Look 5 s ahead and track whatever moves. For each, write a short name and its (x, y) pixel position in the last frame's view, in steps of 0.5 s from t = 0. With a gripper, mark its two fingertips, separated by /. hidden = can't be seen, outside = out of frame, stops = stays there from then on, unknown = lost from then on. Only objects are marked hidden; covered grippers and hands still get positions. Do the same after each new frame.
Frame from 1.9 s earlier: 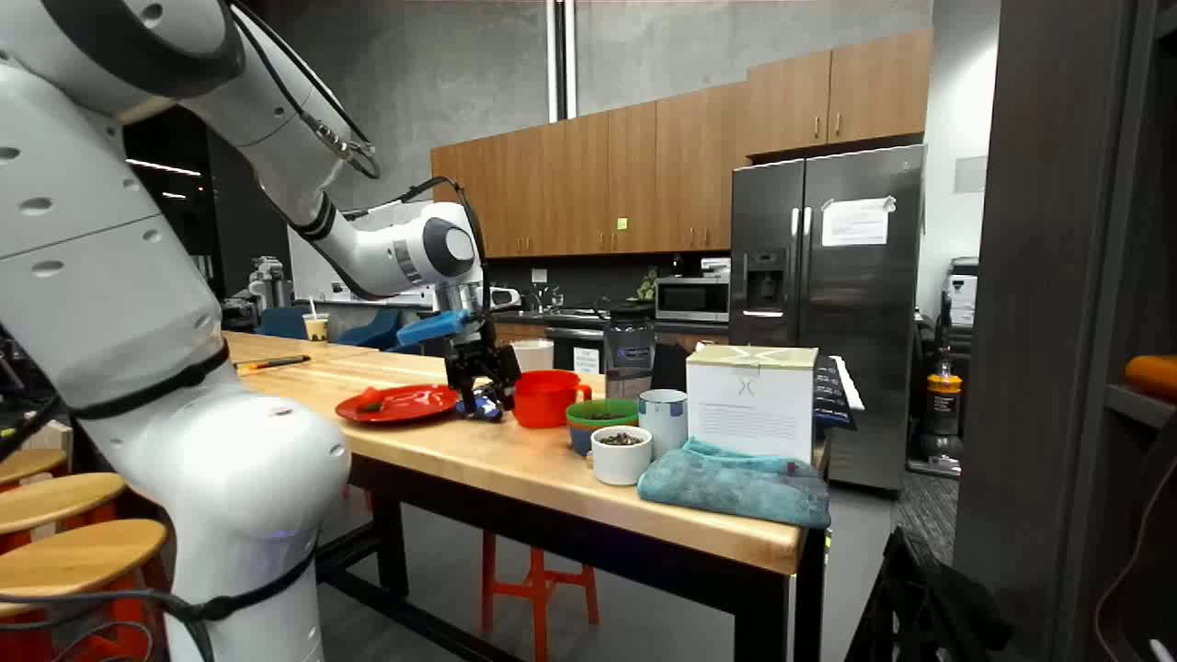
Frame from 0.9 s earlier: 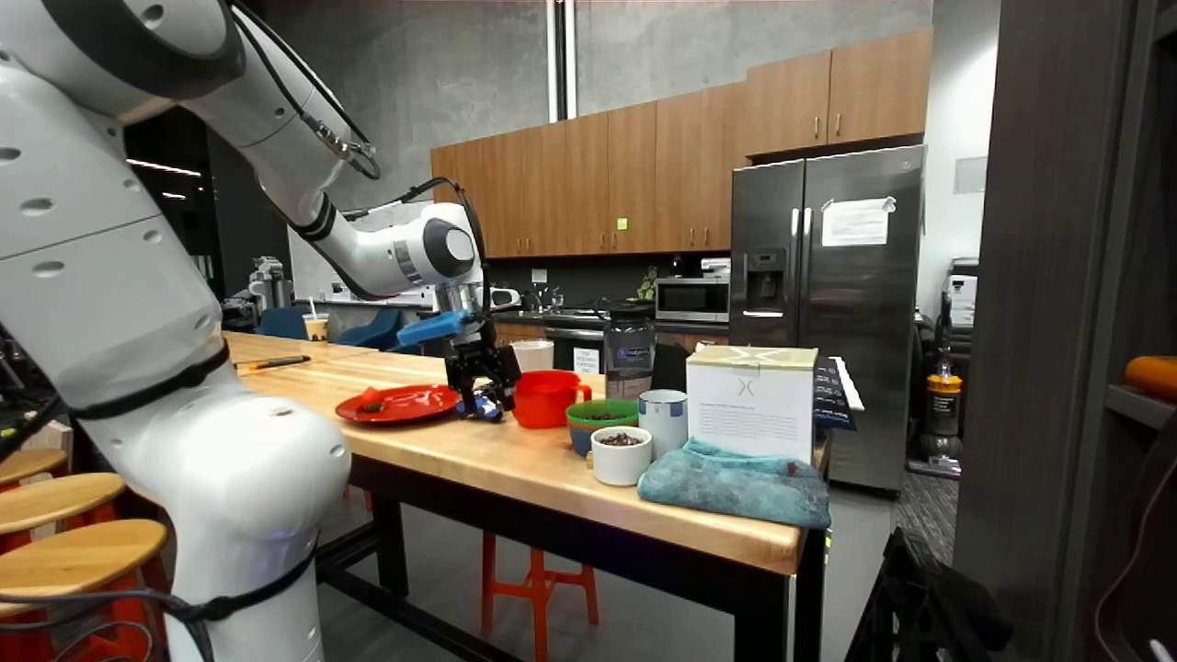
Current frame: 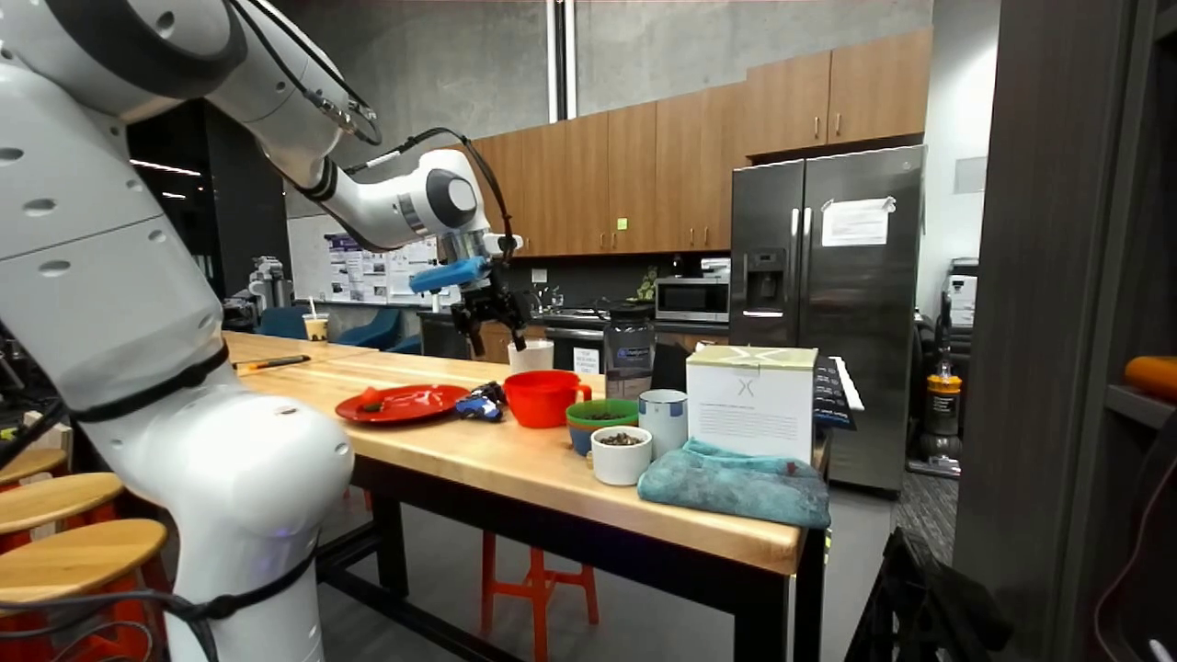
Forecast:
gripper: (520, 351)/(482, 356) (476, 338)/(435, 339) (439, 349)/(395, 349) (400, 361)/(353, 360) (365, 367)/(316, 363) (366, 383)/(319, 381) (381, 388)/(336, 391) (406, 396)/(363, 403) (413, 396)/(370, 403) (404, 388)/(361, 390) (398, 392)/(355, 392)

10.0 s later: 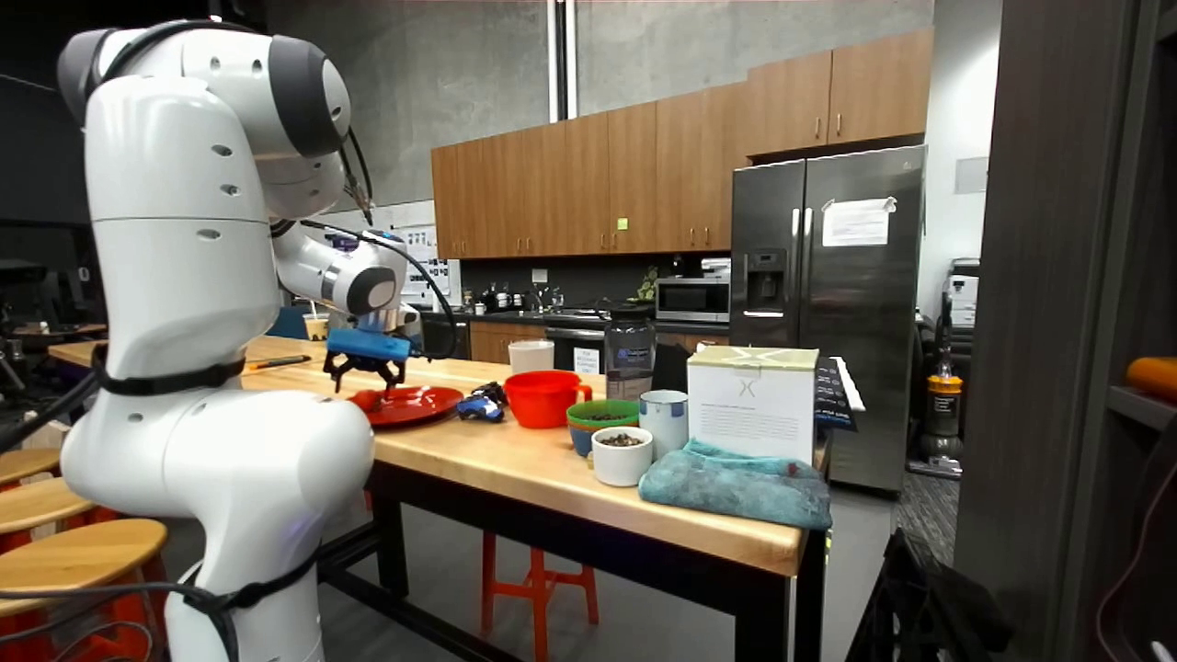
gripper: (384, 398)/(340, 391) (394, 405)/(350, 401) (390, 402)/(346, 398) (381, 401)/(337, 396) (374, 403)/(342, 400) (370, 403)/(349, 401) (408, 400)/(368, 399) (427, 403)/(383, 402) (431, 381)/(388, 380) (418, 380)/(373, 379) (389, 392)/(341, 386)

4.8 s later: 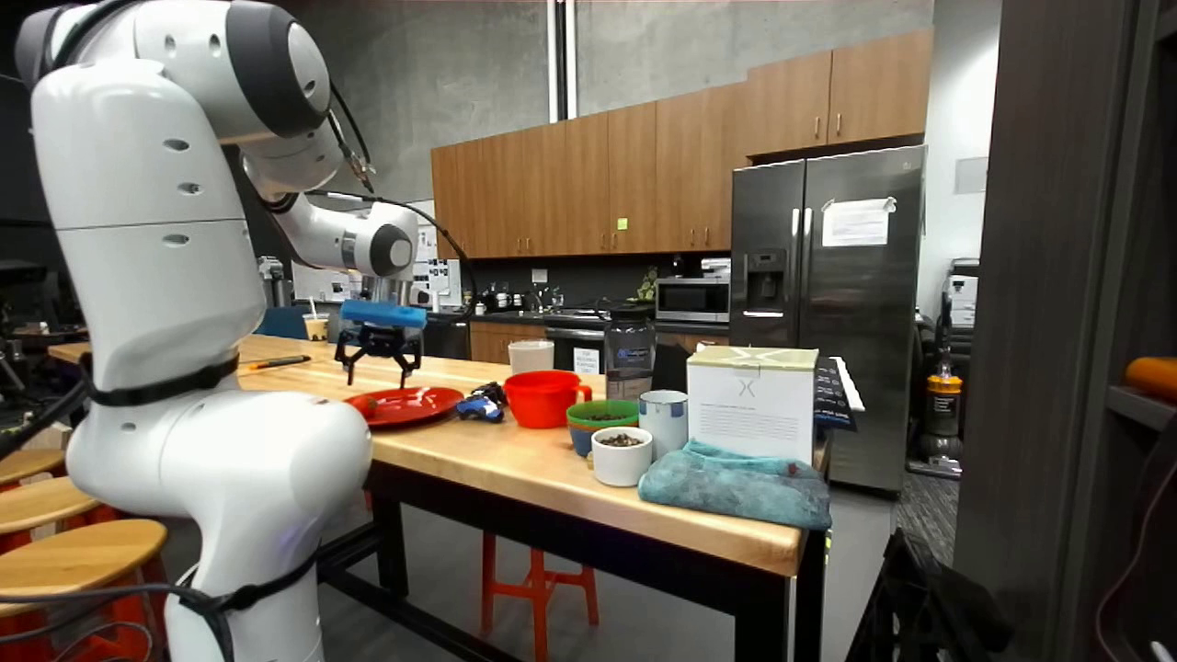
red plush strawberry with green top: (361, 405) (361, 405) (365, 404) (371, 403) (371, 403) (371, 403) (371, 403) (376, 401) (378, 400) (399, 396) (427, 392)
red plate: (397, 406) (397, 406) (402, 405) (408, 403) (408, 403) (408, 403) (407, 404) (412, 403) (418, 401) stops
gripper: (400, 389)/(353, 385) (369, 395)/(320, 386) (373, 411)/(325, 408) (389, 407)/(343, 409) (392, 403)/(346, 405) (387, 400)/(341, 401) (385, 410)/(339, 410) (391, 404)/(346, 405) (396, 400)/(354, 402) stops

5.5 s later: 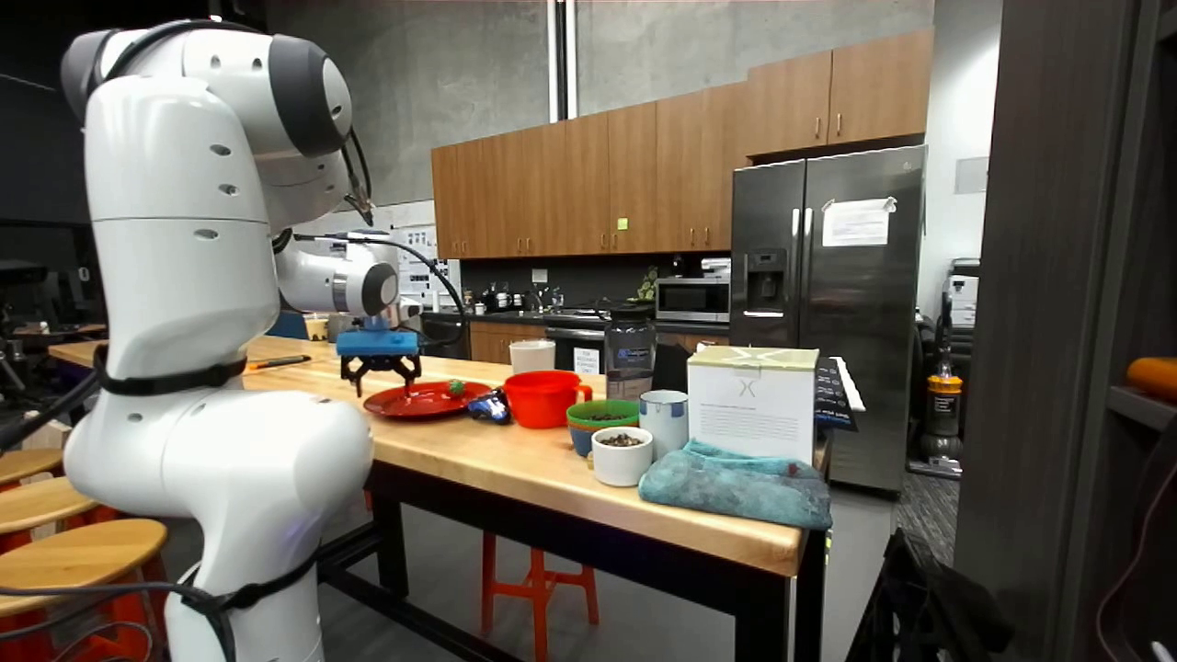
red plush strawberry with green top: (452, 388) (458, 391) (452, 388) (452, 388) (451, 387) (451, 386) (454, 386) (450, 384) (448, 386) (455, 382) (474, 371)
gripper: (406, 393)/(363, 395) (432, 375)/(391, 379) (458, 373)/(420, 384) (461, 384)/(423, 397) (457, 386)/(420, 398) (457, 385)/(421, 397) (467, 379)/(432, 392) (461, 386)/(440, 393) (459, 387)/(441, 393) (459, 389)/(439, 394) (484, 377)/(463, 382)

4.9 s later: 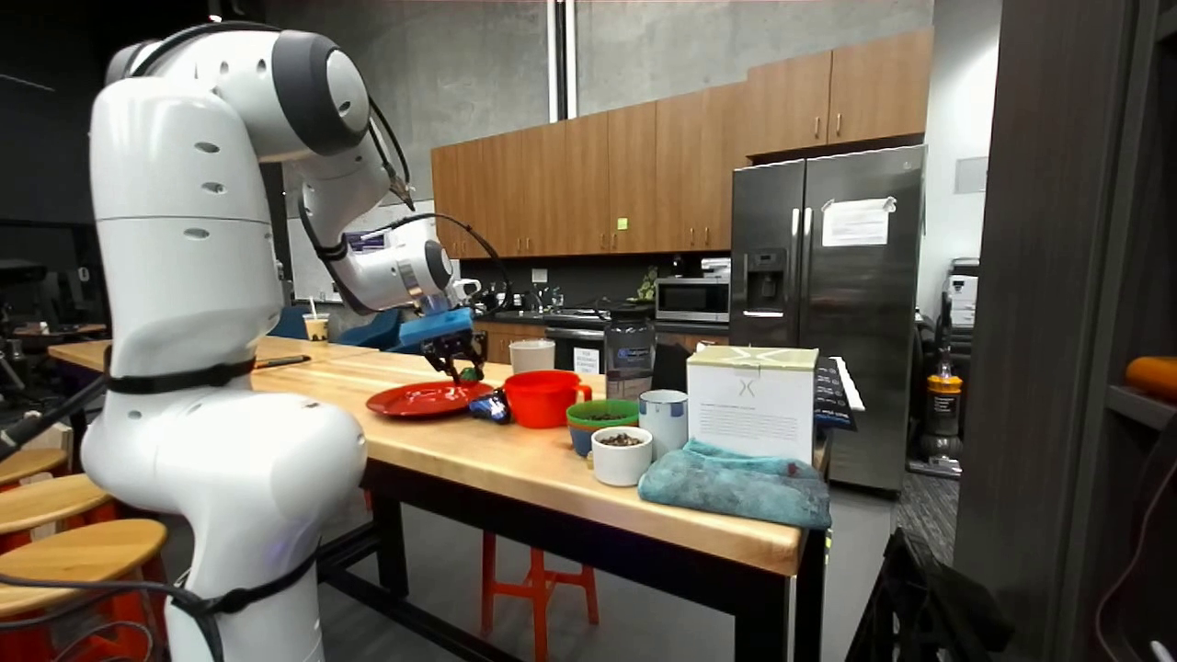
red plush strawberry with green top: (471, 373) (497, 359) (523, 348) (540, 351) (544, 349) (556, 370) (573, 372) (581, 374) (588, 377) (591, 384) (594, 414)
gripper: (481, 379)/(461, 384) (500, 364)/(480, 370) (535, 348)/(516, 357) (554, 347)/(537, 360) (551, 344)/(538, 361) (564, 363)/(557, 382) (580, 365)/(576, 384) (588, 375)/(584, 389) (593, 375)/(589, 388) (594, 380)/(589, 392) (590, 375)/(582, 397)

